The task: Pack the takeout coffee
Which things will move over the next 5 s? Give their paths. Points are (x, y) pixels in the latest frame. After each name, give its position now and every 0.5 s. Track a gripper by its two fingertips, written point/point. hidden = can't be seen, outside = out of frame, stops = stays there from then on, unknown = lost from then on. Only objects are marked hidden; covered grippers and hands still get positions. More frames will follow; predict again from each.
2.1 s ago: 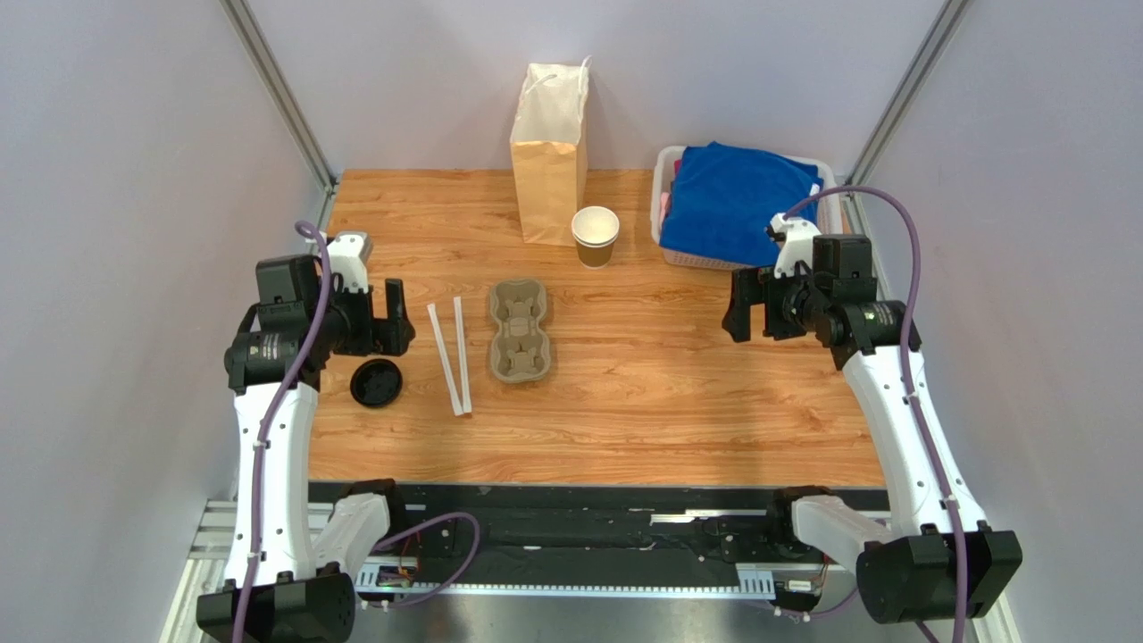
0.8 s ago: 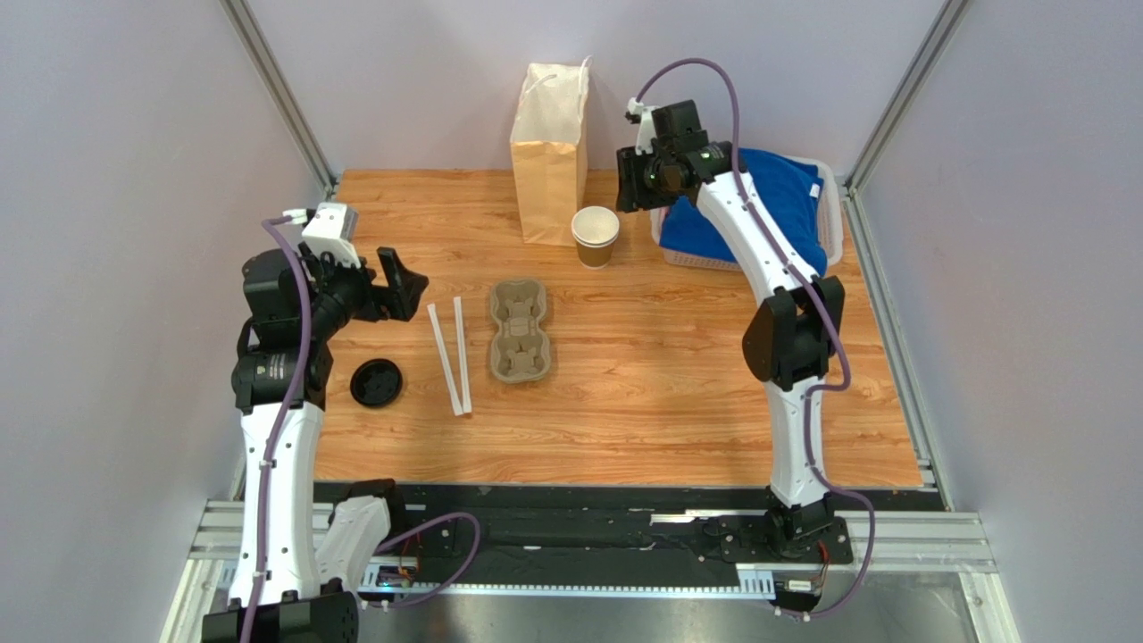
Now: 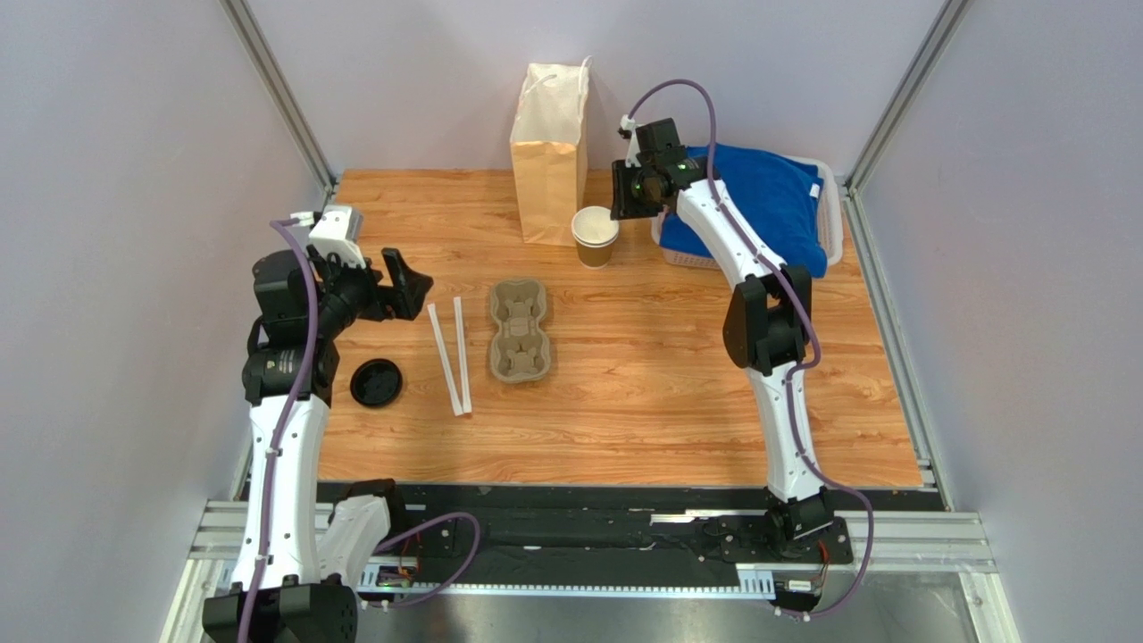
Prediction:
brown paper cup: (595, 234) (595, 234) (596, 236) (596, 248) (589, 264) stops
brown paper cup: (595, 239) (595, 239) (596, 241) (596, 253) (588, 270) stops
robot's left gripper: (383, 273)/(430, 278) (385, 274)/(431, 279) (389, 276)/(434, 280) (442, 272)/(474, 276) (532, 268)/(551, 265) (563, 257)/(578, 250) (566, 256)/(581, 247) (566, 255)/(580, 242) (565, 255)/(576, 243) (560, 263)/(571, 255) (561, 267)/(561, 267)
robot's right gripper: (615, 216)/(626, 215) (614, 220)/(623, 219) (619, 221)/(619, 221) (620, 221)/(620, 221) (614, 249)/(614, 249) (606, 246)/(606, 246) stops

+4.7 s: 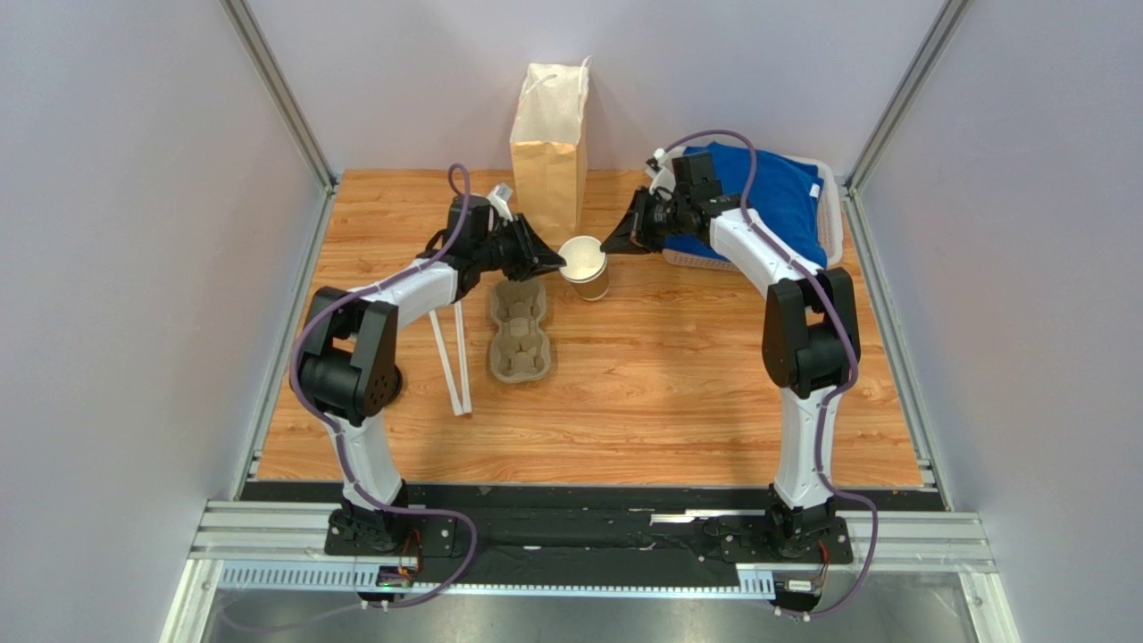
robot's right gripper: (602, 248)/(602, 248) (588, 244)/(606, 253) (600, 248)/(631, 236) (618, 298)/(632, 257) (609, 300)/(614, 250) (603, 299)/(606, 257) (601, 297)/(604, 257) (601, 303)/(604, 262) stops

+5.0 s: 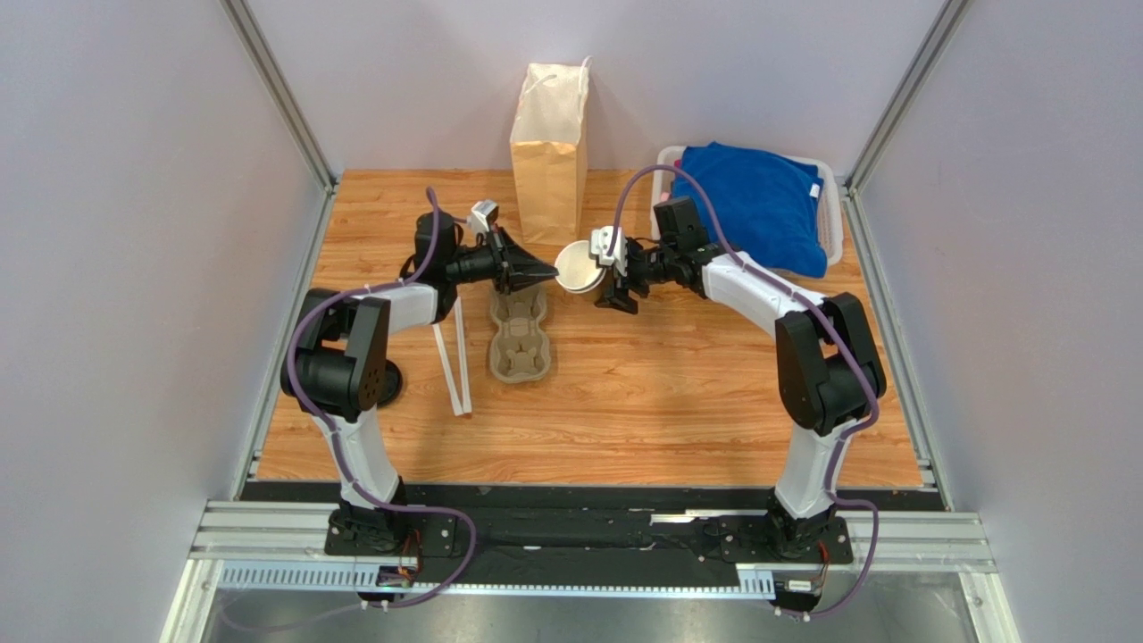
brown paper cup: (582, 268) (579, 258) (545, 244) (545, 336) (562, 398) (571, 420) stops
brown paper cup: (589, 271) (598, 273) (604, 273) (603, 261) (612, 269) (629, 280) (639, 290) (643, 303) (649, 319) (652, 337) (650, 350)
robot's left gripper: (556, 270)/(556, 270) (549, 261)/(549, 261) (514, 246)/(514, 246) (511, 328)/(511, 328) (552, 404)/(552, 404) (552, 404)/(552, 404) (539, 398)/(564, 399) (538, 380)/(570, 385) (527, 365)/(559, 368) (518, 356)/(551, 357) (516, 348)/(547, 349)
robot's right gripper: (599, 302)/(601, 267) (607, 307)/(610, 272) (610, 305)/(613, 271) (606, 296)/(614, 262) (595, 260)/(610, 225) (595, 262)/(610, 227) (607, 246)/(626, 219) (614, 267)/(633, 244) (637, 294)/(641, 288) (639, 308)/(639, 308) (624, 297)/(646, 277)

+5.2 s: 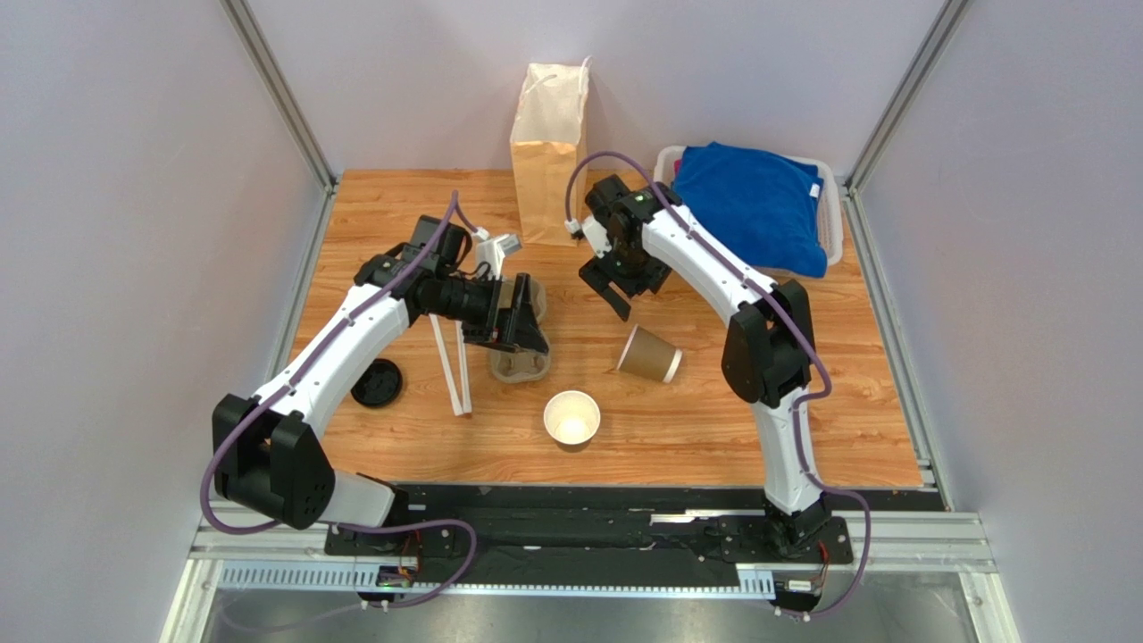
brown paper cup: (648, 355) (649, 352) (634, 327) (593, 249) (567, 248) (568, 258) stops
robot's left gripper: (516, 348)/(547, 349) (512, 350)/(543, 351) (512, 344)/(541, 341) (476, 294)/(506, 291) (449, 283)/(481, 282) (443, 284)/(476, 280) (426, 289)/(461, 286) (348, 308)/(391, 313) (358, 373)/(380, 378) (367, 376)/(391, 384) (369, 377)/(392, 385)
robot's right gripper: (626, 318)/(654, 292) (650, 356)/(658, 348) (635, 306)/(635, 306) (594, 202)/(594, 202) (582, 223)/(583, 223) (581, 241)/(587, 240) (576, 242)/(605, 235) (583, 316)/(605, 290) (588, 386)/(607, 361) (586, 396)/(600, 377) (593, 395)/(593, 395)

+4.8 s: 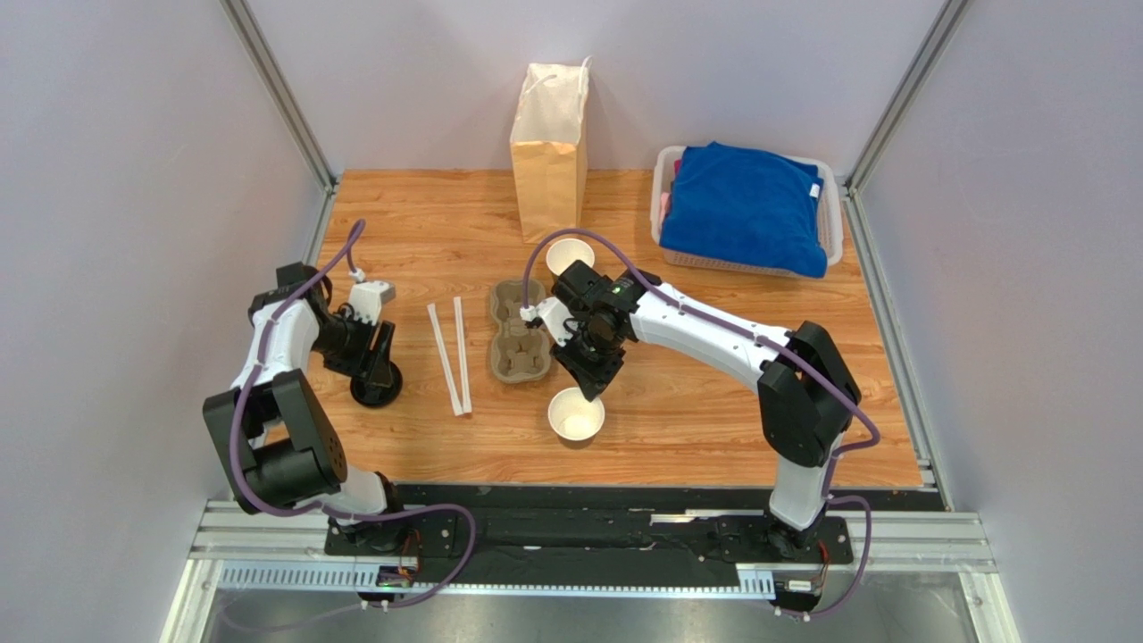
brown paper cup: (575, 418) (602, 405) (610, 401) stops
black cup lid: (375, 382) (375, 382) (375, 382) (375, 382) (376, 378) (377, 375) (376, 378) (382, 367) (385, 361) (389, 366) (394, 372)
black cup lid: (375, 384) (375, 384) (375, 384) (375, 384) (376, 380) (377, 377) (376, 380) (382, 369) (385, 363) (389, 367) (394, 374)
robot's left gripper: (367, 375)/(391, 382) (371, 380)/(392, 386) (381, 383)/(398, 389) (387, 382)/(403, 388) (392, 383)/(403, 387) (390, 378)/(400, 382) (398, 386)/(400, 386) (403, 374)/(403, 374) (401, 362)/(401, 362) (401, 385)/(401, 385) (405, 408)/(405, 408)
robot's right gripper: (589, 398)/(591, 395) (616, 385)/(616, 385) (626, 380)/(629, 377) (620, 374)/(629, 363) (609, 352)/(621, 338) (597, 338)/(609, 323) (581, 335)/(593, 322) (515, 344)/(526, 335) (454, 340)/(466, 335) (434, 325)/(445, 321) (409, 348)/(420, 343)

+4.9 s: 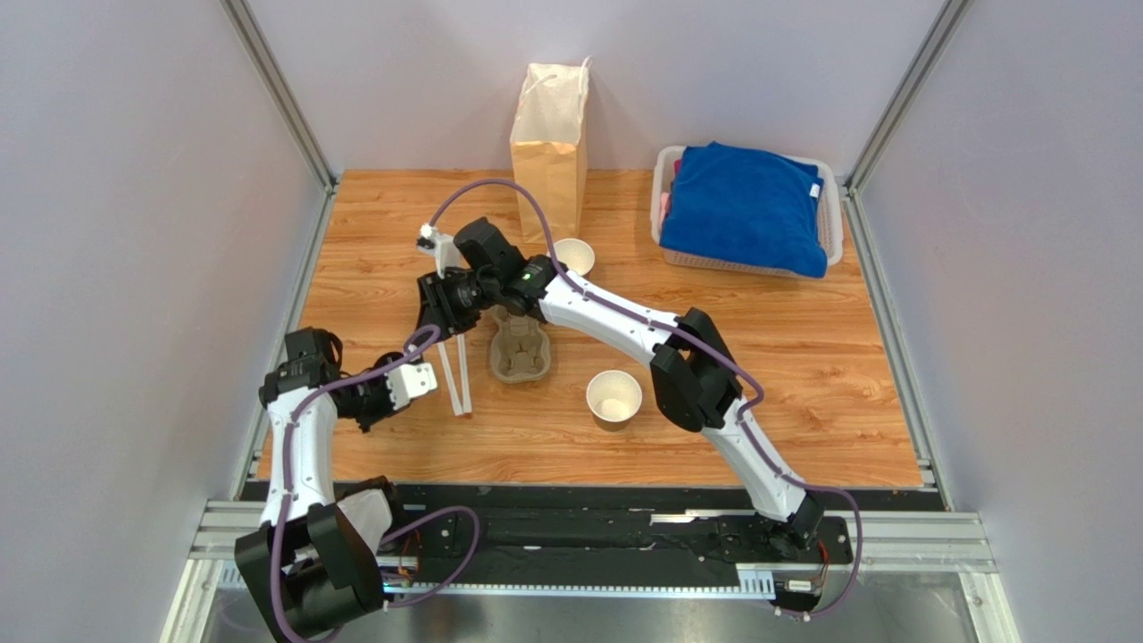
black cup lid: (393, 372) (398, 374) (401, 375) (402, 375) (402, 373) (403, 368) (468, 314) (570, 296) (620, 323) (633, 310) (634, 317)
black cup lid: (393, 373) (398, 377) (401, 379) (402, 379) (402, 379) (410, 396) stops
robot's left gripper: (404, 404)/(404, 404) (406, 411)/(406, 411) (407, 412)/(407, 412) (407, 412)/(407, 412) (407, 411)/(407, 411) (393, 382)/(403, 413) (366, 290)/(406, 329) (450, 282)/(469, 338) (514, 282)/(529, 307) (575, 298)/(591, 300) (596, 315)/(608, 314)
robot's right gripper: (414, 343)/(424, 339) (403, 361)/(417, 355) (402, 362)/(411, 358) (401, 363)/(414, 358) (408, 367)/(413, 364) (411, 358)/(411, 358) (467, 292)/(467, 292) (622, 286)/(622, 286) (628, 346)/(628, 346) stops

